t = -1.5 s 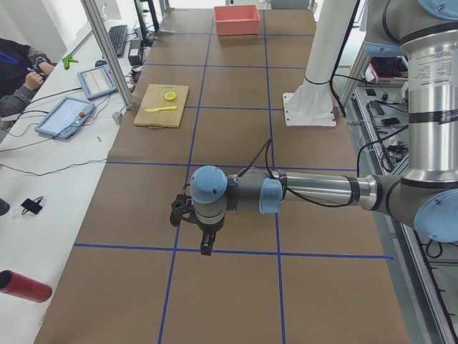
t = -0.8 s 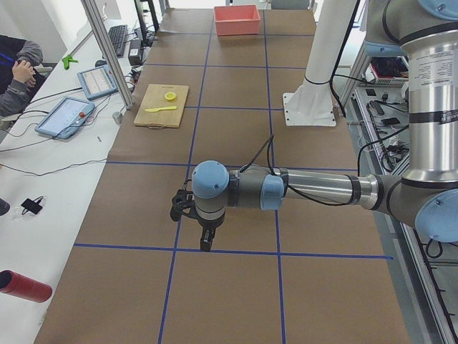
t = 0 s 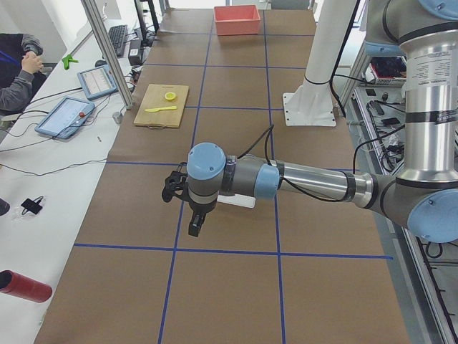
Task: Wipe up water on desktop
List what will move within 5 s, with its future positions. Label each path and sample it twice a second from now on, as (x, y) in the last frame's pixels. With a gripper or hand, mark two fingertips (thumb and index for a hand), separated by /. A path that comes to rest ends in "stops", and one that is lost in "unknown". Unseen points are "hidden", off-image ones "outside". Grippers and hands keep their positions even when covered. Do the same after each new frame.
dark gray cloth: (225, 183) (225, 183) (225, 183) (225, 183) (225, 183) (225, 183) (224, 183) (223, 183) (221, 182) (213, 165) (203, 140)
human hand on the left: (32, 56)/(40, 58) (29, 62)/(38, 64) (26, 68)/(35, 69) stops
human hand on the right: (28, 55)/(25, 59) (25, 62)/(22, 65) (23, 68)/(19, 71) (22, 71)/(18, 73) (23, 70)/(19, 71) (26, 76)/(28, 83) (27, 78)/(32, 87) (27, 79)/(31, 88) (27, 79)/(31, 89) outside outside
robot's left gripper: (196, 231)/(205, 206) (178, 220)/(193, 198) (175, 210)/(188, 187) (190, 194)/(199, 172) (202, 189)/(210, 169) (207, 186)/(212, 172) (207, 184)/(211, 175) (208, 178)/(209, 174) (208, 174)/(209, 174) (207, 160)/(207, 160) (199, 133)/(199, 132)
robot's right gripper: (227, 0)/outside outside (224, 1)/outside (222, 8)/(220, 2) (222, 9)/(220, 2) (222, 9)/(220, 2) (222, 9)/(220, 2) (222, 9)/(220, 2) (222, 9)/(221, 2) (221, 8)/(219, 2) (218, 13)/(213, 7)

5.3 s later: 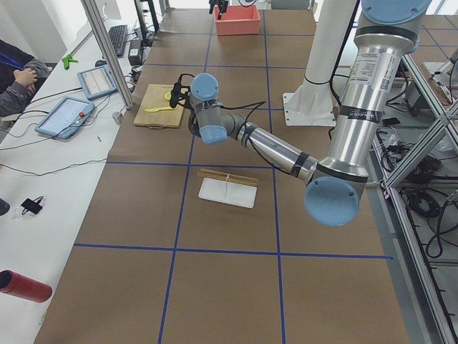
dark gray cloth: (198, 125) (203, 105) hidden hidden hidden (244, 72) (244, 72) (239, 71) (229, 69) (219, 63) (209, 56)
robot's left gripper: (197, 115)/(197, 114) (203, 93)/(203, 93) (216, 79)/(216, 79) (226, 70)/(226, 69) (237, 62)/(237, 62) (242, 59)/(242, 59) (242, 59)/(242, 59) (242, 60)/(242, 59) (235, 66)/(238, 55) (219, 76)/(225, 57) (200, 92)/(207, 75)
robot's right gripper: (218, 21)/(210, 15) (222, 38)/(210, 35) (235, 56)/(220, 54) (244, 69)/(228, 66) (245, 72)/(230, 69) (242, 72)/(230, 70) (236, 71)/(235, 71) (235, 71)/(235, 70) (229, 67)/(229, 67) (220, 58)/(219, 58) (207, 45)/(207, 45)

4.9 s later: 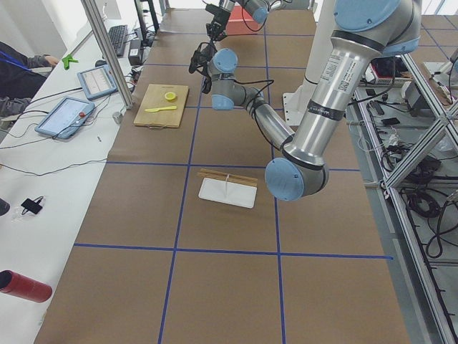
dark gray cloth: (210, 58) (204, 49) (205, 42) (213, 37) (226, 32) (230, 33) (232, 39) (231, 54) (231, 69) (235, 62) (238, 53)
robot's left gripper: (204, 88)/(211, 70) (183, 107)/(193, 92) (166, 156)/(180, 141) (172, 223)/(186, 203) (198, 259)/(205, 232) (216, 255)/(217, 228) (216, 254)/(217, 227) stops
robot's right gripper: (210, 48)/(210, 48) (201, 37)/(201, 36) (201, 29)/(201, 29) (209, 20)/(209, 20) (223, 17)/(222, 16) (229, 16)/(229, 16) (226, 22)/(226, 22) (222, 51)/(221, 50) (238, 67)/(238, 67) (245, 53)/(245, 53) (244, 37)/(244, 37)

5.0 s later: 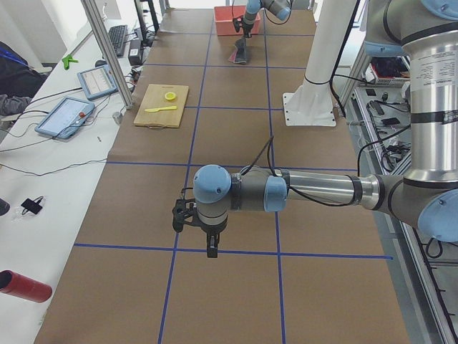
dark gray cloth: (238, 53) (240, 46) (239, 48) (243, 64) (245, 72) (245, 63) (245, 53) (244, 50) (242, 48) (242, 60) (244, 70)
human hand on the left: outside outside (39, 80)/(45, 82) (37, 74)/(43, 76) (35, 69)/(41, 72) outside outside outside (39, 70)/(44, 75) stops
human hand on the right: outside outside (48, 57)/(54, 55) (40, 63)/(46, 64) (34, 68)/(40, 71) (35, 69)/(41, 73) (36, 71)/(43, 74) stops
robot's right gripper: (244, 37)/(244, 37) (241, 29)/(241, 29) (234, 40)/(234, 39) (237, 67)/(237, 67) (243, 71)/(243, 71) (246, 55)/(246, 55) (246, 37)/(245, 37) (242, 26)/(242, 25) (236, 35)/(236, 34) (237, 56)/(237, 56) (247, 74)/(247, 74)

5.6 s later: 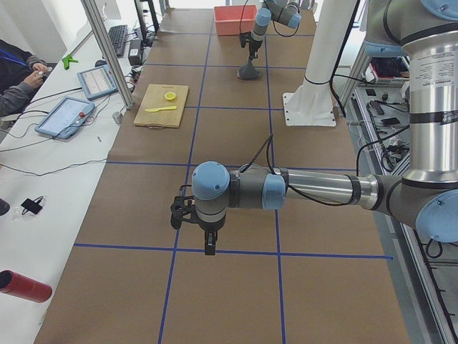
dark gray cloth: (248, 71) (241, 54) (234, 38) (227, 21) (241, 10) (253, 3) (253, 5) (253, 7) (252, 9) (251, 11) (251, 13)
human hand on the right: (38, 70)/(46, 72) (35, 66)/(43, 69) (33, 62)/(40, 65) (30, 58)/(37, 61) (16, 46)/(16, 44) (5, 36)/(0, 31) (5, 38)/(0, 32) (4, 40)/(0, 34) (15, 50)/(14, 48) (25, 60)/(28, 61) (36, 71)/(42, 75)
robot's right gripper: (250, 60)/(250, 59) (248, 39)/(248, 38) (240, 23)/(240, 23) (231, 6)/(231, 6) outside outside outside outside outside outside outside

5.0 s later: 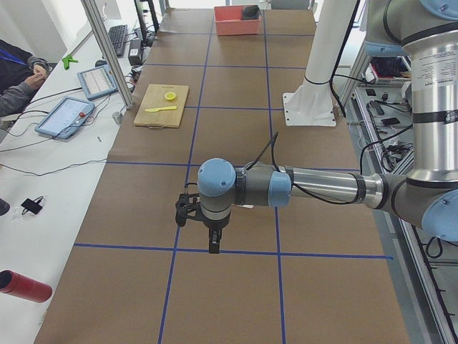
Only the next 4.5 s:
robot's left gripper: (215, 248)/(217, 222) (215, 249)/(217, 222) (215, 249)/(217, 222) (215, 250)/(218, 223) (215, 250)/(218, 223) (216, 250)/(218, 223) (216, 250)/(218, 224) (216, 248)/(219, 222) (217, 249)/(220, 222) (220, 253)/(225, 227)
robot's right gripper: outside outside (237, 3)/outside (235, 8)/(234, 2) (238, 9)/(238, 2) stops

